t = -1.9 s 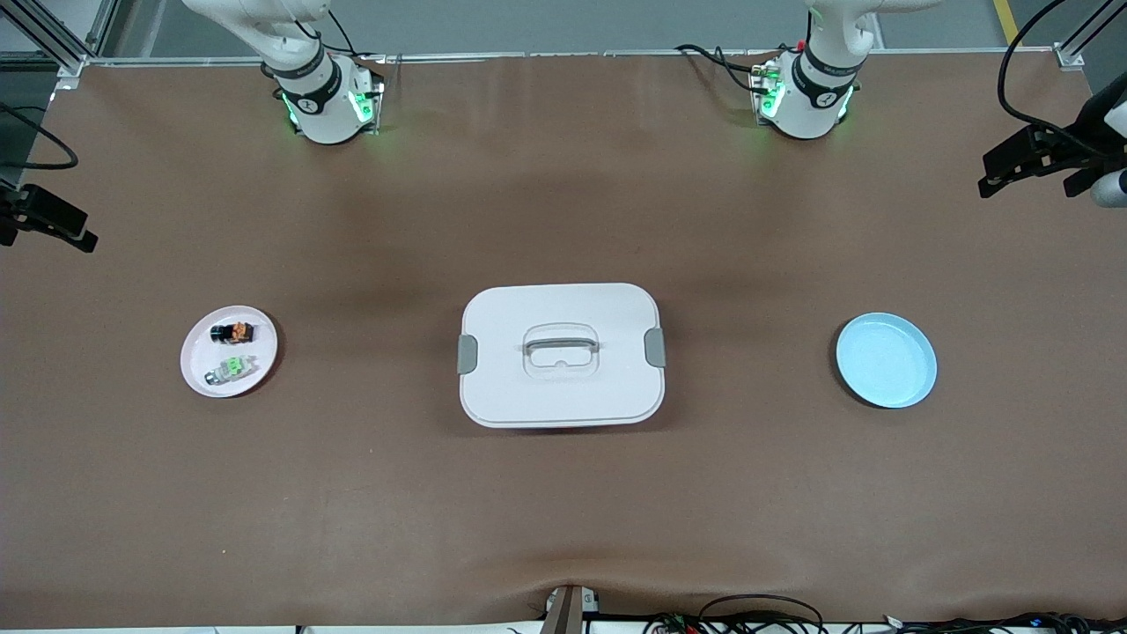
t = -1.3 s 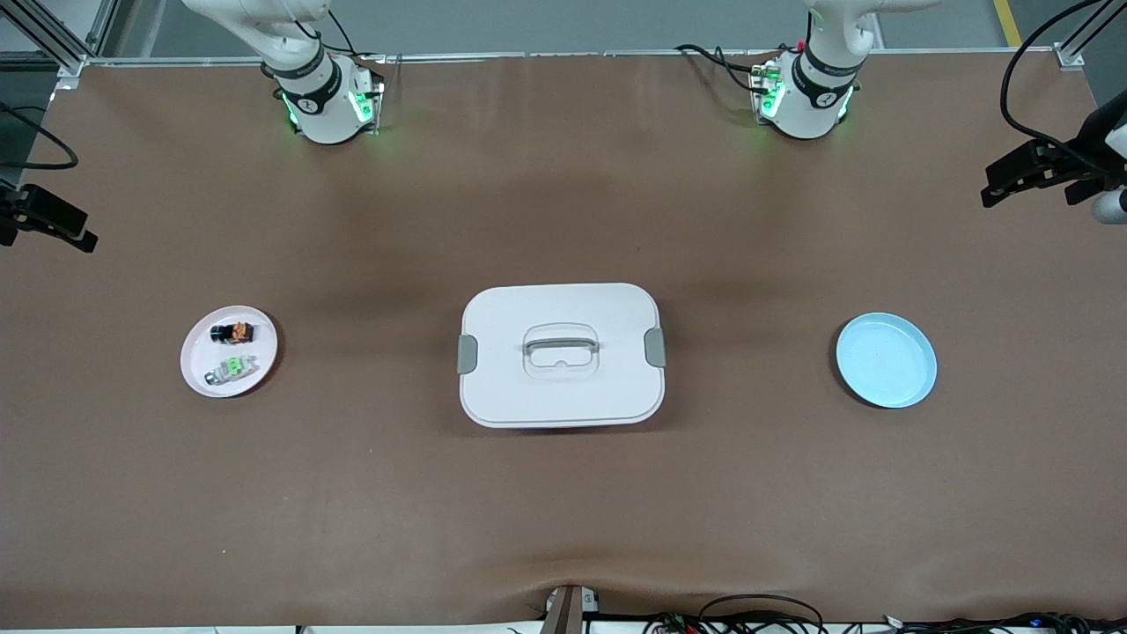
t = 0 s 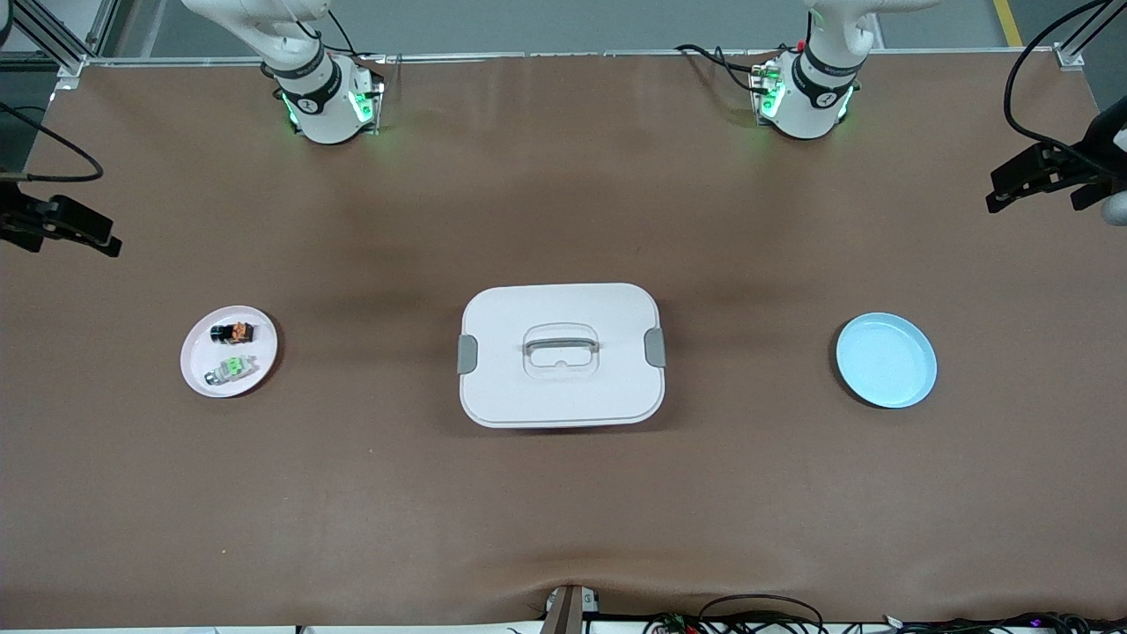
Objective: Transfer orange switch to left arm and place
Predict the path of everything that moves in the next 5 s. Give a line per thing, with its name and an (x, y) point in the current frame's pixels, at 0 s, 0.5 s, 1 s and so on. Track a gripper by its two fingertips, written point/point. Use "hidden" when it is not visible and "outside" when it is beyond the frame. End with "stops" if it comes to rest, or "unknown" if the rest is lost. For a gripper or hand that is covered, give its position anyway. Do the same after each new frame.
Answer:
robot's right gripper: (43, 246)/(115, 250) (112, 271)/(174, 275) (154, 292)/(208, 297) (180, 304)/(229, 307) (188, 322)/(235, 325) (189, 326)/(235, 328) (198, 334)/(243, 336) (202, 333)/(247, 335) (204, 332)/(248, 333) (208, 332)/(252, 333) (215, 334)/(249, 333)

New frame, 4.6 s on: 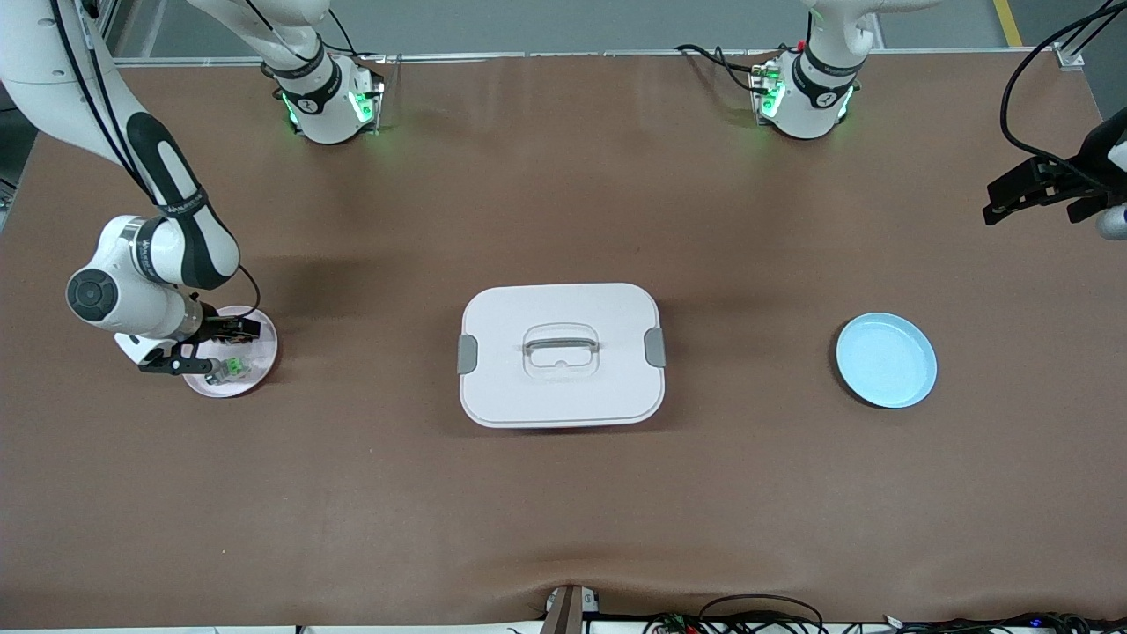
orange and black switch: (238, 329) (232, 325) (227, 320) (225, 301) (271, 259) (350, 225) (447, 195) (532, 196) (589, 203) (636, 210) (651, 210)
robot's left gripper: (989, 218)/(1067, 216) (990, 219)/(1067, 216) (990, 219)/(1067, 216) (990, 219)/(1067, 217) (986, 218)/(1064, 217) (973, 215)/(1051, 215) (960, 214)/(1037, 215) (936, 212)/(1010, 217) (856, 231)/(926, 240) (765, 224)/(830, 229) (736, 201)/(792, 211)
robot's right gripper: (210, 333)/(252, 333) (215, 334)/(249, 333) (207, 330)/(241, 328) (206, 304)/(240, 302) (227, 260)/(265, 263) (321, 215)/(359, 229) (429, 179)/(462, 202) (523, 177)/(548, 209) (604, 181)/(622, 218) (643, 190)/(655, 231) (656, 188)/(667, 229)

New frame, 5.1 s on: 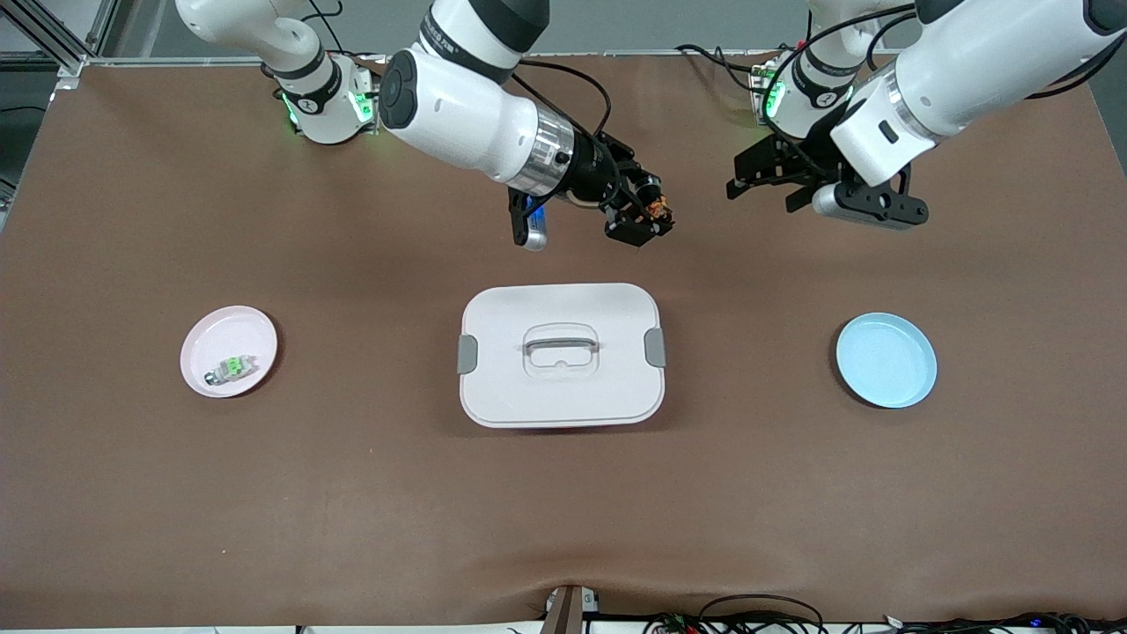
orange and black switch: (653, 210) (655, 211) (655, 212) (655, 213) (655, 213) (655, 213) (662, 219) (715, 258) (791, 277) (843, 291) (884, 297)
robot's left gripper: (730, 194)/(785, 206) (705, 189)/(748, 209) (663, 193)/(696, 213) (651, 203)/(681, 220) (634, 211)/(658, 225) (638, 217)/(652, 225) (648, 222)/(663, 230) (701, 261)/(716, 266) (779, 283)/(796, 287) (829, 295)/(848, 302) (879, 303)/(897, 314)
robot's right gripper: (657, 188)/(668, 229) (658, 189)/(669, 230) (658, 191)/(669, 232) (658, 191)/(669, 232) (658, 191)/(669, 232) (658, 191)/(669, 233) (665, 195)/(676, 237) (654, 193)/(668, 248) (592, 176)/(616, 230) (441, 160)/(486, 193) (349, 175)/(409, 188)

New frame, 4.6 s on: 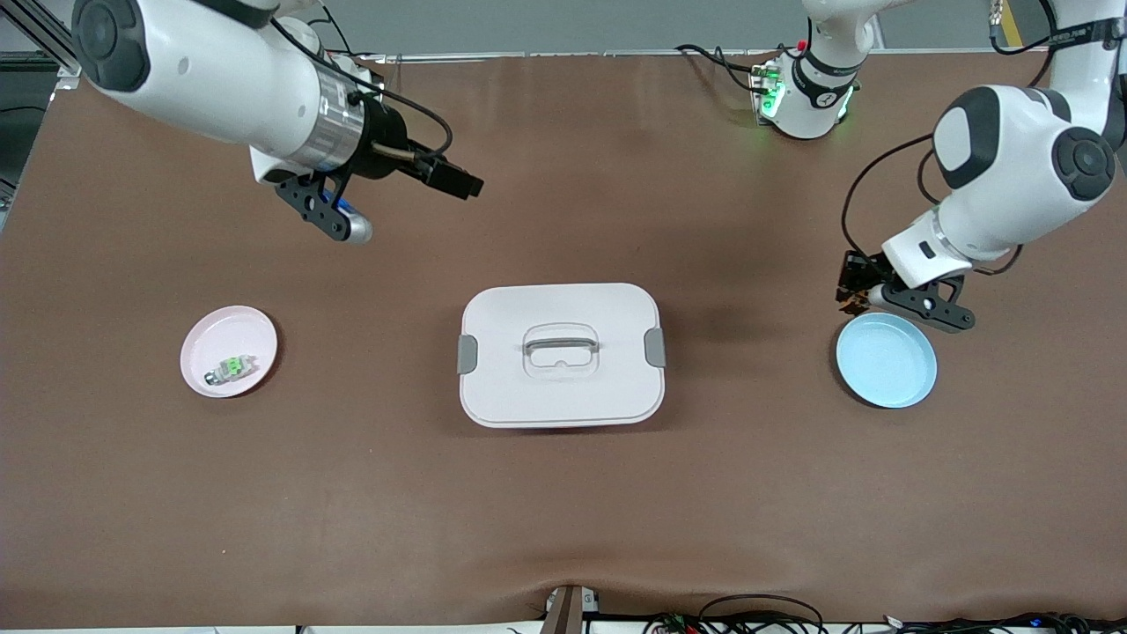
orange and black switch: (852, 294) (892, 298) (891, 323) (889, 340) (886, 357) stops
robot's left gripper: (843, 298)/(861, 305) (882, 304)/(899, 316) (889, 322)/(903, 336) (893, 347)/(902, 363) (882, 357)/(888, 373) (881, 358)/(887, 375) (890, 352)/(910, 396) (905, 353)/(944, 395) (921, 348)/(981, 377) (926, 336)/(995, 346) (964, 331)/(1037, 335)
robot's right gripper: (428, 156)/(477, 185) (330, 181)/(391, 190) (228, 209)/(291, 211) (142, 224)/(205, 226) (92, 226)/(158, 231) (67, 224)/(136, 228) (56, 219)/(126, 222) stops

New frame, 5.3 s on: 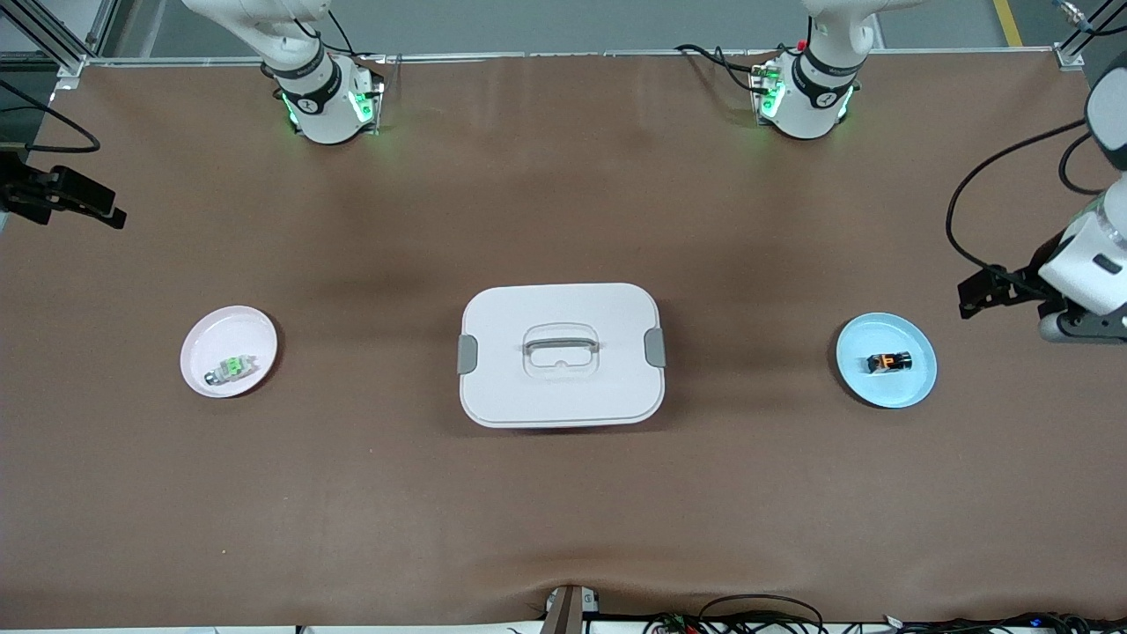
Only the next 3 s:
robot's left gripper: (967, 313)/(1039, 314) (961, 237)/(1036, 238) (949, 208)/(1025, 204) (950, 204)/(1026, 203) (955, 202)/(1032, 202) stops

